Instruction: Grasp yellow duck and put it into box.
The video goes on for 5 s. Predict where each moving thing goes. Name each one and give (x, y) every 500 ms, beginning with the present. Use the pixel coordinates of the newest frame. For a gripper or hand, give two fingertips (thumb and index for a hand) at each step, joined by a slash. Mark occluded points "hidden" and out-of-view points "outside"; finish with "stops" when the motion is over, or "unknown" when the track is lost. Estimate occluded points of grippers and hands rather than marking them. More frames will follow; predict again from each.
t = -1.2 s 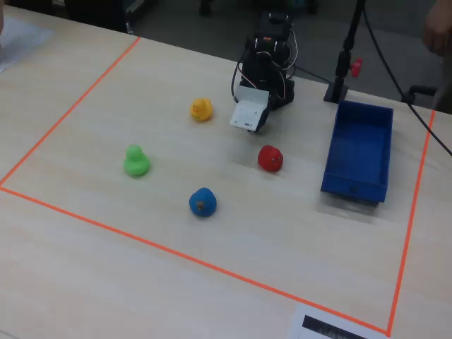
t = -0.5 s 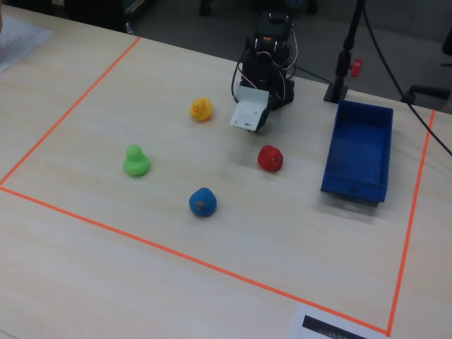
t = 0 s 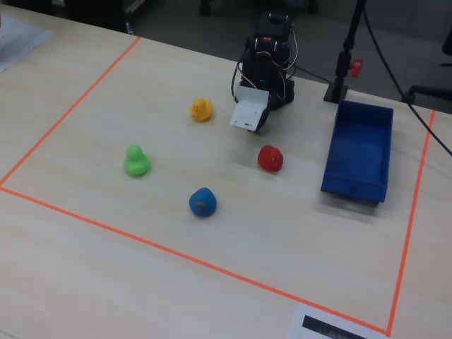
gripper: (251, 132)/(251, 132) (251, 132)/(251, 132) (251, 132)/(251, 132) (250, 132)/(250, 132) (250, 132)/(250, 132) (241, 134)/(249, 137) (225, 113)/(245, 121) (156, 93)/(166, 108) (181, 88)/(189, 105) (192, 98)/(202, 115) (192, 100)/(195, 105)

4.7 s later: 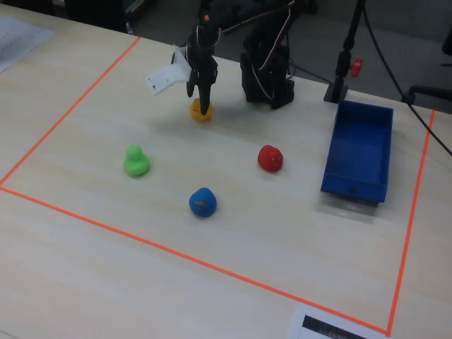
yellow rubber duck: (201, 109) (196, 102) (201, 95) (261, 92) (322, 89) (366, 103) (377, 129) (371, 141) (368, 148) stops
hand on the left: outside outside outside outside outside (36, 42)/(42, 52) (37, 40)/(44, 51) (37, 40)/(44, 51) (38, 40)/(45, 51) (75, 44)/(84, 53) (166, 52)/(180, 58)
gripper: (190, 99)/(200, 116) (191, 100)/(192, 102) (196, 94)/(197, 96) (261, 93)/(265, 93) (324, 93)/(327, 92) (368, 109)/(372, 108) (377, 134)/(384, 134) (373, 138)/(384, 137) (299, 118)/(299, 118) (250, 126)/(250, 126) (253, 133)/(253, 133)

